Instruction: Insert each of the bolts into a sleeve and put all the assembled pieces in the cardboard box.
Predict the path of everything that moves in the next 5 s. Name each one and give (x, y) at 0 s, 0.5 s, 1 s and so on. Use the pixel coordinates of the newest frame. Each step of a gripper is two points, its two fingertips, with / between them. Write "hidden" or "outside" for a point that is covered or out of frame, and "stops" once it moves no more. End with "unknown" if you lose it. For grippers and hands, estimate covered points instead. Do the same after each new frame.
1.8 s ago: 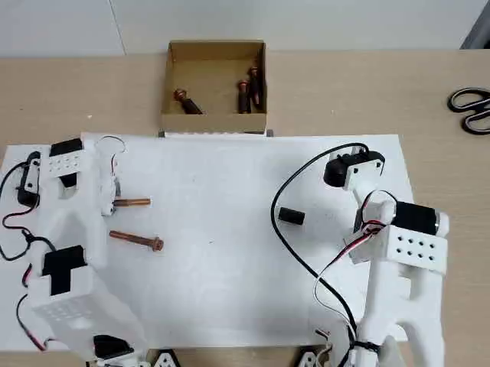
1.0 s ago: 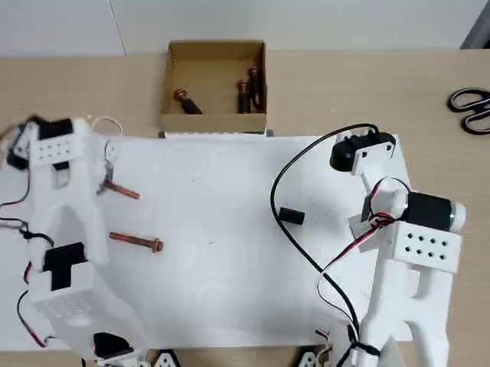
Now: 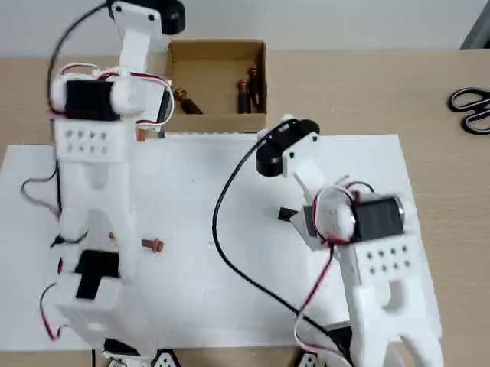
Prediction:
copper bolt: (142, 117) (171, 131) hidden hidden (177, 190) (184, 184) (189, 188) (192, 190) (193, 191) (206, 195) (214, 206)
left gripper: (139, 109)/(149, 109) (165, 131)/(177, 135) (173, 182)/(185, 183) (170, 186)/(184, 187) (167, 186)/(183, 183) (168, 178)/(184, 173) (173, 181)/(190, 176) (177, 184)/(194, 178) (177, 184)/(194, 179) (191, 189)/(207, 184) (202, 203)/(216, 199)
right gripper: (293, 216)/(307, 207) (308, 229)/(322, 218) (302, 225)/(317, 214) (282, 218)/(297, 208) (256, 214)/(270, 205) (227, 216)/(241, 206) (217, 215)/(231, 205) (208, 215)/(222, 205) (205, 218)/(220, 207) (211, 221)/(226, 210) (211, 221)/(226, 210)

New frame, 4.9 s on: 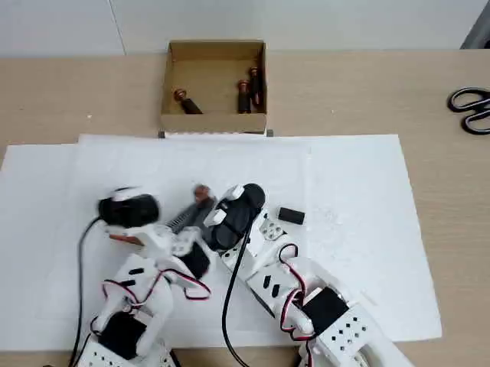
copper bolt: (214, 206) hidden hidden hidden hidden (294, 142) (259, 64) (236, 58) (209, 69) (187, 77) (181, 77)
black sleeve: hidden hidden hidden hidden hidden (294, 144) (259, 67) (237, 61) (209, 74) (185, 85) (178, 83)
left gripper: (200, 201)/(214, 197) (211, 209)/(225, 207) (199, 213)/(212, 213) (151, 213)/(166, 214) (103, 212)/(119, 214) (85, 210)/(102, 214) (85, 210)/(102, 214) (87, 212)/(103, 218) (85, 211)/(102, 217) (83, 211)/(100, 217) (79, 211)/(96, 216)
right gripper: (211, 221)/(226, 210) (212, 220)/(226, 210) (223, 218)/(238, 208) (251, 212)/(267, 204) (279, 206)/(297, 200) (283, 150)/(302, 144) (250, 72)/(267, 67) (227, 65)/(246, 60) (233, 76)/(256, 70) (236, 91)/(262, 83) (227, 119)/(253, 108)

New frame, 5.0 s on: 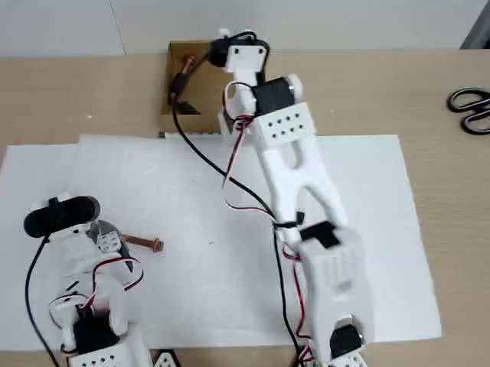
left gripper: (79, 211)/(96, 216) (77, 208)/(95, 212) (75, 206)/(93, 209) (73, 204)/(91, 206) (72, 202)/(89, 204) (74, 202)/(91, 205) (75, 202)/(93, 206) (76, 204)/(94, 209) (94, 215)/(115, 220) (98, 184)/(124, 194) (109, 174)/(129, 194)
right gripper: (227, 119)/(253, 108) (252, 174)/(267, 150) (269, 210)/(277, 180) (275, 218)/(282, 190) (282, 225)/(287, 199) (285, 227)/(290, 206) (283, 210)/(291, 194) (278, 205)/(289, 192) (330, 231)/(342, 218) (347, 255)/(361, 246) (355, 258)/(370, 251)

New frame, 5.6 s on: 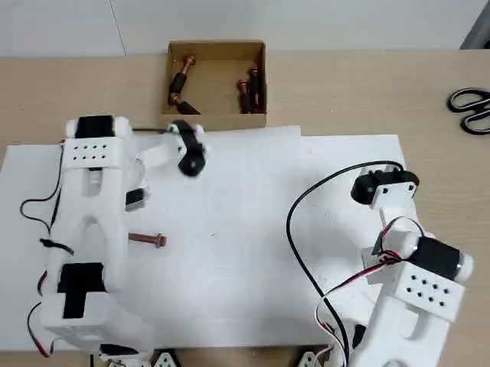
copper bolt: (140, 238) (140, 238) (140, 238) (140, 238) (140, 238) (140, 238) (139, 238) (142, 232) (144, 226) (155, 180) hidden
left gripper: (127, 172)/(136, 206) (125, 188)/(131, 222) (132, 212)/(135, 243) (136, 216)/(138, 245) (139, 219)/(141, 248) (142, 229)/(143, 255) (146, 233)/(145, 250) (150, 227)/(149, 240) (153, 220)/(152, 230) (165, 175)/(168, 186) (157, 148)/(167, 154)
right gripper: (364, 255)/(380, 249) (367, 250)/(382, 245) (365, 254)/(381, 248) (365, 254)/(381, 248) (365, 254)/(381, 248) (365, 254)/(381, 248) (365, 254)/(381, 248) (365, 253)/(381, 248) (365, 253)/(381, 248) (354, 245)/(370, 237) (341, 210)/(359, 199)

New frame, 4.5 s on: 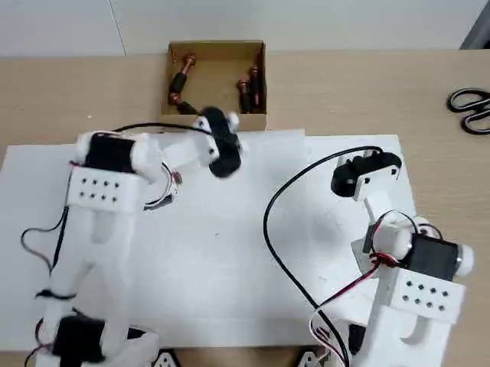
copper bolt: (155, 180) hidden hidden (155, 174) (174, 184) (202, 202) (220, 217) (229, 229) (234, 234) (247, 231) (265, 220)
black sleeve: hidden hidden hidden hidden (239, 229) (236, 231) (235, 232) (236, 232) hidden (247, 231) (265, 221)
left gripper: (165, 175)/(168, 186) (157, 148)/(167, 154) (150, 159)/(165, 158) (143, 169)/(161, 162) (155, 178)/(172, 169) (184, 193)/(201, 186) (203, 208)/(219, 203) (214, 221)/(230, 219) (214, 225)/(232, 231) (203, 221)/(222, 237) (174, 209)/(191, 217)
right gripper: (354, 245)/(370, 237) (341, 210)/(359, 199) (303, 224)/(321, 213) (261, 229)/(278, 218) (232, 236)/(248, 223) (229, 238)/(245, 225) (228, 239)/(244, 226) (227, 240)/(243, 227) (228, 240)/(244, 227) (238, 234)/(255, 223) (254, 221)/(273, 213)

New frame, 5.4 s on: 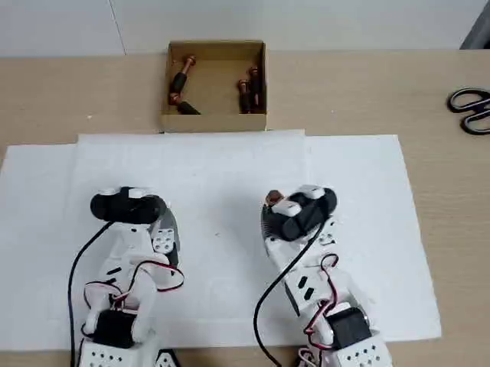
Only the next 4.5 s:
copper bolt: (279, 212) (297, 206) (308, 197) (298, 153) (276, 87) (257, 67) (241, 76) (224, 86) (210, 79) (196, 74)
black sleeve: (279, 213) (297, 207) (308, 198) (298, 154) (276, 89) (257, 69) (240, 80) (223, 90) (208, 81) (195, 76)
right gripper: (266, 211)/(288, 204) (285, 204)/(306, 200) (295, 194)/(317, 192) (285, 153)/(306, 150) (265, 92)/(285, 87) (250, 69)/(271, 62) (239, 69)/(262, 63) (228, 70)/(253, 64) (242, 68)/(267, 62) (290, 76)/(317, 71)

